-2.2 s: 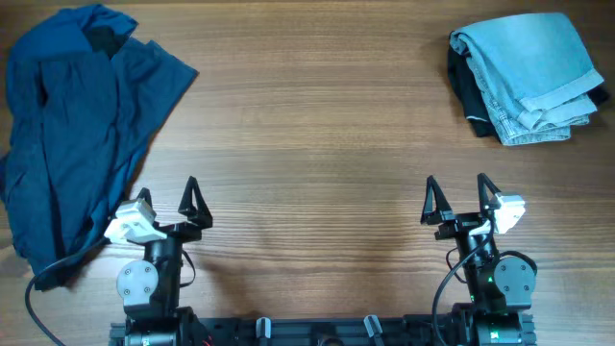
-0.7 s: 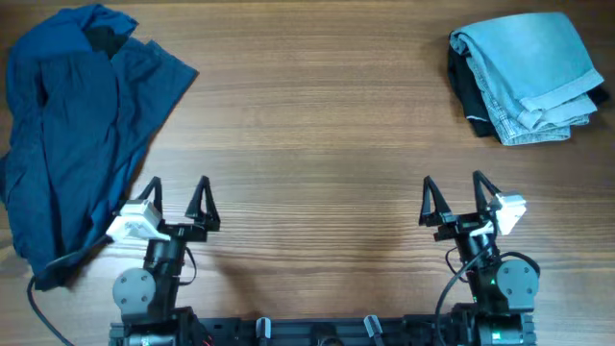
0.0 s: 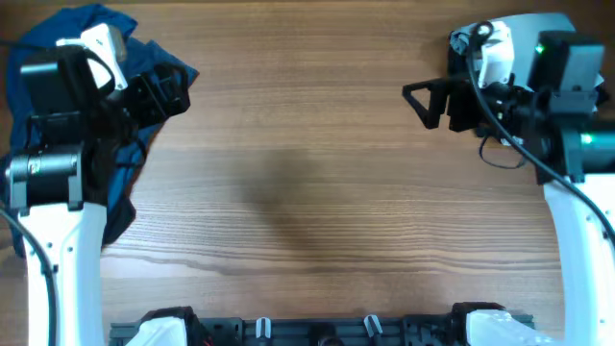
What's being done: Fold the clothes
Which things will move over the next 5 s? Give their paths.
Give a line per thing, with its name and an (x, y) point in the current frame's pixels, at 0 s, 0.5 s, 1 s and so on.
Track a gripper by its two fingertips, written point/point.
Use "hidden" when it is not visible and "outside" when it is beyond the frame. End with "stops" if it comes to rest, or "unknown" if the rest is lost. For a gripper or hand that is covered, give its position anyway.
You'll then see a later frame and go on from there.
navy blue shorts: (75, 154) (75, 154) (75, 154) (75, 154) (79, 113) (177, 75) (240, 60) (241, 53) (239, 66) (250, 112) (276, 144)
robot's left gripper: (134, 89)/(185, 72) (32, 197)/(52, 154) (34, 219)/(68, 181) (29, 219)/(59, 189) (63, 149)/(63, 149) outside outside outside outside (146, 17)/(158, 10) (183, 119)/(234, 104)
robot's right gripper: (406, 90)/(449, 80) (385, 99)/(427, 90) (391, 94)/(435, 85) (388, 87)/(432, 79) (383, 82)/(424, 72) (384, 108)/(422, 91) (347, 103)/(381, 87) (289, 125)/(315, 110) (289, 105)/(302, 103) (359, 104)/(360, 104) (372, 107)/(372, 107)

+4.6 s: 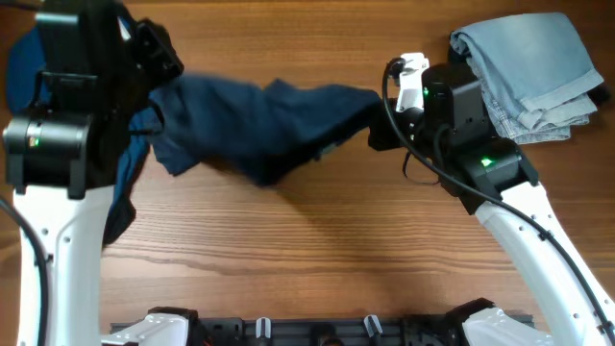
navy blue shorts: (258, 125) (281, 149) (303, 130) (307, 125) (312, 120) (312, 112) (311, 113) (310, 131) (322, 143) (290, 118) (269, 116)
robot's left gripper: (146, 41)/(165, 30) (202, 125)/(255, 114) (306, 185)/(352, 190) (324, 178)/(363, 184) (304, 170)/(304, 170) (206, 58)/(206, 58) (141, 46)/(142, 46) (101, 76)/(101, 76) (168, 64)/(168, 63) (172, 33)/(197, 18) (146, 44)/(187, 23)
robot's right gripper: (364, 109)/(364, 108) (375, 100)/(375, 100) (396, 66)/(397, 66) (415, 60)/(415, 60) (418, 60)/(418, 60) (444, 67)/(445, 67) (474, 70)/(474, 70) (514, 114)/(514, 114) (472, 40)/(472, 41) (395, 10)/(405, 12) (382, 32)/(420, 36)

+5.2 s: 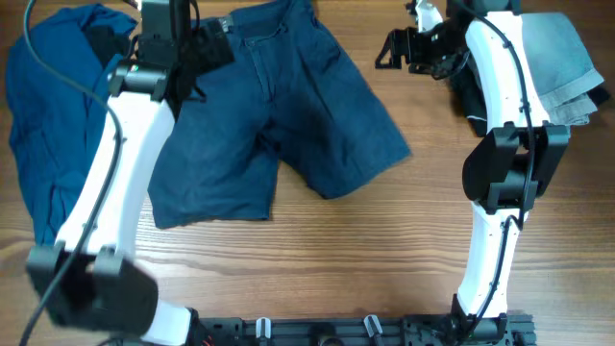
robot's left gripper: (170, 57)/(218, 40) (183, 75)/(231, 56) (183, 82)/(232, 62) (183, 84)/(231, 65) (170, 84)/(220, 63) (179, 92)/(229, 72) (274, 102)/(314, 90) (341, 136)/(377, 148) (357, 167)/(365, 171) (353, 172)/(353, 172) (313, 213)/(314, 213)
robot's right gripper: (378, 66)/(408, 70) (380, 122)/(400, 124) (384, 122)/(395, 122) (389, 135)/(391, 135) (383, 155)/(384, 155) (365, 72)/(403, 70) (438, 23)/(485, 22) (439, 25)/(486, 24) (438, 32)/(485, 32) (438, 36)/(485, 35) (436, 19)/(485, 16)

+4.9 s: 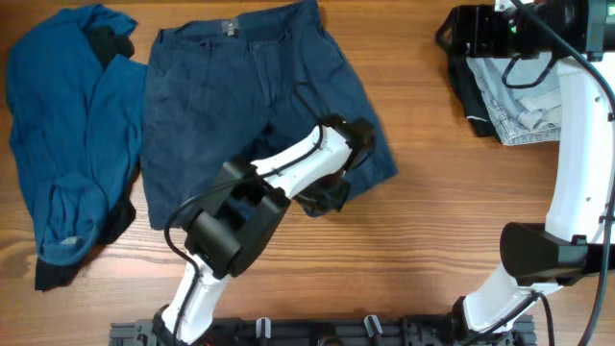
navy blue shorts: (261, 117) (261, 117) (261, 117) (271, 119) (275, 120) (275, 120) (276, 121) (320, 124) (332, 125) stops
robot's left gripper: (315, 212)/(315, 212) (311, 183)/(329, 187) (281, 163)/(313, 164) (288, 151)/(322, 151) (290, 152)/(324, 153) (285, 153)/(321, 154) (284, 147)/(322, 148) (288, 140)/(326, 141) (243, 153)/(279, 144) (178, 156)/(214, 144) (194, 110)/(194, 110)
robot's right gripper: (437, 36)/(485, 35) outside (317, 49)/(332, 47) (384, 46)/(384, 46) (376, 24)/(409, 24) (317, 32)/(342, 27) (332, 32)/(343, 31) (421, 50)/(421, 50) (413, 15)/(461, 27) (406, 26)/(453, 33) (405, 28)/(452, 35)

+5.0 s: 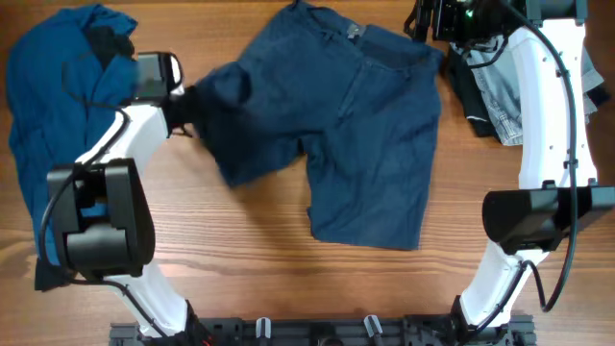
navy blue shorts: (332, 122) (301, 123) (287, 123) (285, 123) (284, 121) (282, 119) (280, 117) (289, 122) (309, 139) (320, 145) (322, 145)
robot's left gripper: (194, 110)/(194, 110) (156, 106)/(185, 82) (258, 172)/(301, 164) (304, 235)/(339, 257) (314, 233)/(339, 250) (314, 223)/(314, 224) (304, 217)/(304, 217) (281, 200)/(281, 200) (256, 196)/(256, 196) (253, 183)/(273, 181) (235, 121)/(271, 118)
robot's right gripper: (405, 28)/(452, 35) (378, 21)/(426, 19) (396, 69)/(436, 70) (404, 72)/(443, 77) (403, 68)/(443, 73) (403, 84)/(439, 92) (386, 102)/(408, 108) (412, 123)/(413, 123) (428, 172)/(429, 172) (423, 181)/(444, 189) (392, 115)/(428, 116)

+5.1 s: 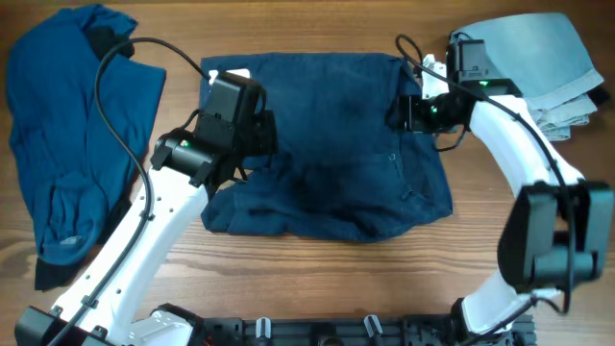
navy blue shorts: (322, 145) (321, 145) (327, 144) (355, 141) (358, 141) (352, 140) (328, 137) (327, 137) (324, 138) (323, 139) (318, 135)
robot's left gripper: (233, 126)/(269, 124) (233, 128)/(271, 125) (232, 129)/(271, 127) (231, 133)/(270, 131) (245, 116)/(278, 115) (265, 124)/(265, 124) (200, 102)/(218, 99) (202, 147)/(250, 130) (245, 214)/(281, 191) (254, 206)/(254, 206) (236, 196)/(237, 196)
robot's right gripper: (387, 119)/(421, 120) (381, 128)/(399, 130) (395, 130)/(395, 130) (433, 109)/(450, 113) (390, 94)/(426, 98) (401, 107)/(409, 108) (402, 101)/(416, 103) (439, 121)/(491, 145) (432, 171)/(471, 199) (437, 183)/(470, 205) (416, 205)/(439, 220)

